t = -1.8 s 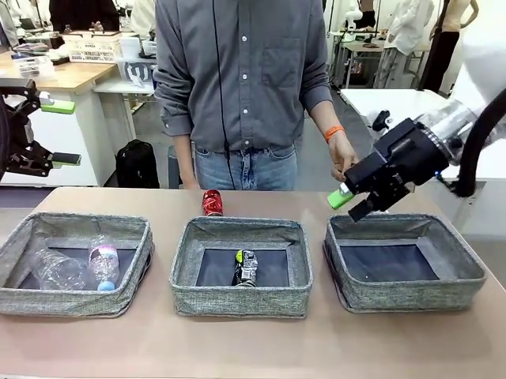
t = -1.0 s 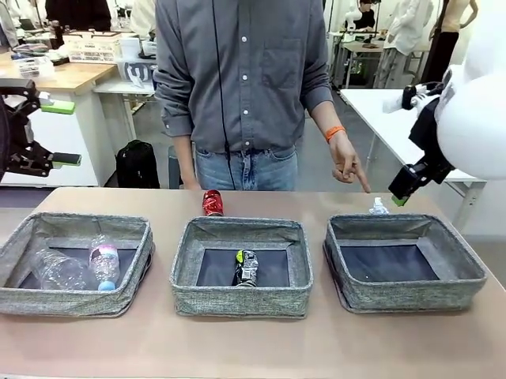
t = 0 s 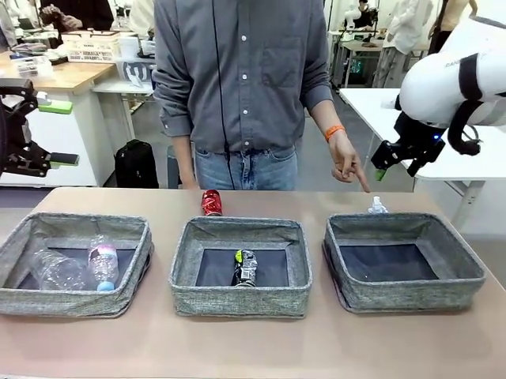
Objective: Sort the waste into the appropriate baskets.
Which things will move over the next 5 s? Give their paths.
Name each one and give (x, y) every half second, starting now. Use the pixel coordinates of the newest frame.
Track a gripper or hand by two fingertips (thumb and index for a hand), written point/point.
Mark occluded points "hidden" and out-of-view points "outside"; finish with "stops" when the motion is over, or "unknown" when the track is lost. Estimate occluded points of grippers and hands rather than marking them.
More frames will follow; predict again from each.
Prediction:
crumpled white paper: (379, 208) (379, 208) (379, 208) (379, 208) (378, 208) (378, 209) (378, 211) (385, 204) (388, 196) (383, 162) (382, 151)
hand on the left: (199, 201)/(195, 212) (199, 201)/(195, 212) (199, 201)/(195, 212) (199, 201)/(195, 212) (199, 201)/(195, 212) (200, 201)/(195, 212) (201, 201)/(196, 212) (201, 201)/(196, 212) (198, 201)/(193, 212) (189, 201)/(184, 212) (184, 202)/(179, 213)
hand on the right: (345, 174)/(368, 192) (344, 174)/(366, 192) (342, 174)/(364, 192) (341, 175)/(362, 192) (340, 175)/(361, 192) (340, 175)/(362, 192) (341, 175)/(363, 193) (333, 174)/(353, 193) (307, 174)/(304, 179) (285, 191)/(287, 202) (276, 200)/(280, 212)
robot's right gripper: (410, 175)/(378, 177) (409, 181)/(378, 181) (402, 195)/(372, 196) (392, 208)/(363, 207) (376, 209)/(370, 209) (375, 210)/(374, 210) (378, 209)/(377, 209) (386, 198)/(384, 198) (389, 189)/(387, 189) (389, 154)/(388, 153) (381, 138)/(379, 137)

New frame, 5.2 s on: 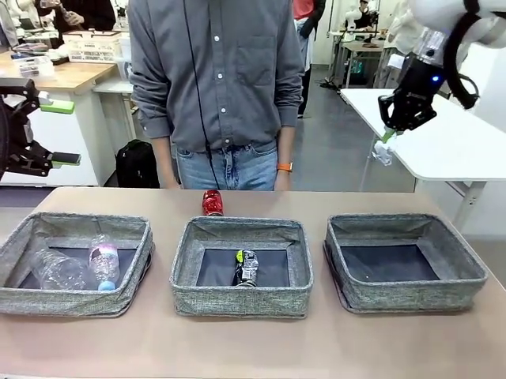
crumpled white paper: (383, 152) (349, 111) (281, 58) (282, 58) (213, 39) (226, 34) (233, 34) stops
hand on the left: (183, 203)/(178, 214) (187, 203)/(183, 214) (200, 202)/(195, 213) stops
hand on the right: (277, 201)/(281, 213) (277, 203)/(281, 215) (289, 205)/(293, 216) (290, 205)/(294, 217) (290, 205)/(294, 217) (290, 206)/(294, 218) (289, 207)/(293, 219) (290, 207)/(293, 218) (296, 194)/(300, 205) (321, 154)/(328, 165) (339, 176)/(360, 195)
robot's right gripper: (386, 142)/(384, 142) (353, 103)/(351, 103) (280, 51)/(277, 51) (278, 51)/(276, 51) (210, 26)/(207, 25) (233, 25)/(230, 25) stops

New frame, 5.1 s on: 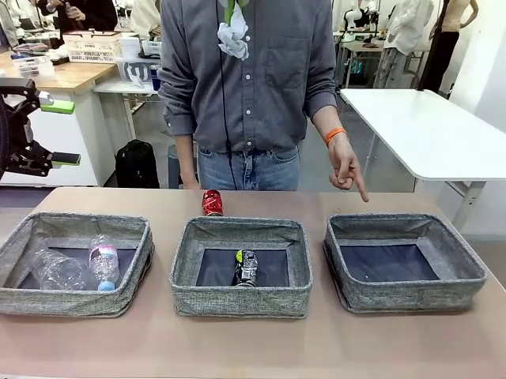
crumpled white paper: (233, 34) (251, 70) (309, 167) (349, 221) (375, 246) (378, 243) (362, 272) stops
hand on the left: (200, 201)/(195, 212) (201, 202)/(196, 213) (201, 202)/(196, 213) (201, 202)/(196, 213) (200, 202)/(195, 213) (199, 201)/(195, 212) (199, 201)/(195, 212) (197, 201)/(193, 212) (190, 202)/(185, 213) (186, 203)/(182, 214) (196, 191)/(190, 204)
hand on the right: (342, 180)/(367, 201) (343, 180)/(367, 202) (343, 181)/(367, 203) (343, 182)/(367, 203) (343, 182)/(368, 203) (342, 181)/(367, 203) (342, 179)/(366, 201) (310, 178)/(319, 190) (283, 191)/(286, 201) (280, 201)/(284, 213) (283, 202)/(287, 214)
robot's right gripper: (236, 25)/(233, 25) (237, 40)/(235, 40) (314, 159)/(312, 159) (351, 235)/(349, 236) (370, 236)/(368, 236) (390, 227)/(359, 235) (393, 223)/(355, 231) (384, 222)/(343, 219) (360, 204)/(338, 165) (348, 193)/(339, 144) (353, 194)/(341, 145)

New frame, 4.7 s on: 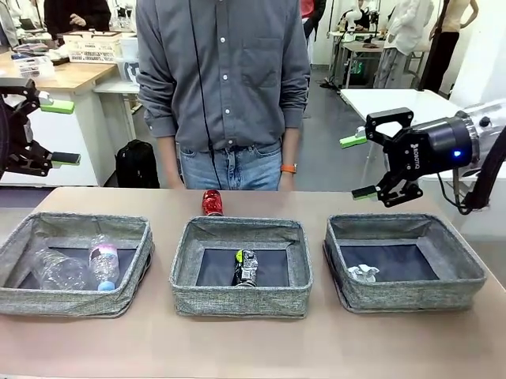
hand on the left: (187, 203)/(182, 214) (202, 184)/(196, 197) (217, 164)/(209, 180) (232, 145)/(223, 163) (226, 150)/(211, 180) stops
hand on the right: (280, 202)/(284, 214) (284, 203)/(288, 215) (289, 203)/(293, 215) stops
robot's left gripper: (72, 111)/(77, 157) (72, 111)/(77, 157) (72, 111)/(77, 157) (72, 111)/(77, 157) (72, 111)/(77, 157) (150, 142)/(120, 164) (187, 154)/(151, 165) (187, 154)/(151, 165) (187, 161)/(150, 166) (197, 170)/(162, 173) (213, 183)/(181, 188)

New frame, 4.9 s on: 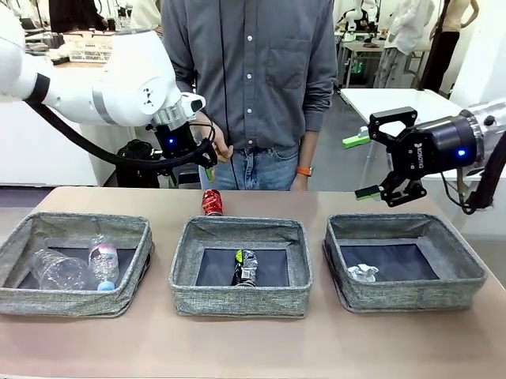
crushed red can: (213, 206) (215, 206) (217, 205) (218, 205) (211, 206) (213, 206) (214, 205) (208, 196) (189, 174) (171, 151) (170, 129)
hand on the left: (226, 151)/(212, 182) (227, 151)/(213, 182) (227, 152)/(214, 182) (228, 152)/(215, 182) (227, 152)/(215, 182) (227, 152)/(215, 182) (227, 152)/(215, 182) (220, 158)/(209, 186) (204, 173)/(195, 195) (188, 188)/(182, 204) (181, 198)/(176, 210)
hand on the right: (291, 204)/(295, 216) (291, 204)/(295, 216) (290, 204)/(294, 216) (291, 204)/(295, 216) (291, 204)/(295, 216) (289, 204)/(293, 216) (289, 204)/(293, 216) (287, 203)/(291, 215) (281, 202)/(285, 214) (275, 201)/(279, 213) (274, 201)/(278, 213)
robot's left gripper: (210, 179)/(177, 185) (217, 196)/(187, 202) (218, 199)/(189, 204) (222, 199)/(194, 204) (232, 200)/(203, 206) (227, 204)/(207, 207) (217, 208)/(209, 209) (219, 204)/(206, 206) (200, 186)/(187, 188) (170, 148)/(154, 151) (174, 141)/(157, 145)

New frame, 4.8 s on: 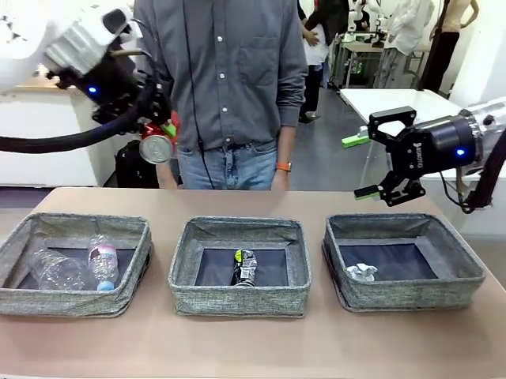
crushed red can: (160, 138) (187, 116) (214, 94) (234, 79) (236, 83) (235, 82) (234, 82) (235, 82) (235, 82) (235, 105) (234, 162)
hand on the left: (178, 197)/(173, 209) (185, 198)/(180, 210) (192, 199)/(188, 211) (203, 200)/(198, 211) (201, 200)/(196, 211) (202, 199)/(197, 210) (203, 197)/(198, 208) (243, 170)/(231, 189) (248, 174)/(232, 203) stops
hand on the right: (272, 201)/(276, 212) (276, 202)/(280, 214) (280, 203)/(284, 215) (287, 205)/(291, 217) stops
robot's left gripper: (173, 133)/(156, 138) (178, 147)/(162, 152) (222, 101)/(200, 103) (249, 81)/(225, 78) (250, 84)/(225, 82) (249, 84)/(225, 82) (249, 84)/(225, 82) (249, 84)/(225, 82) (249, 84)/(225, 82) (250, 87)/(225, 84) (249, 191)/(229, 185)

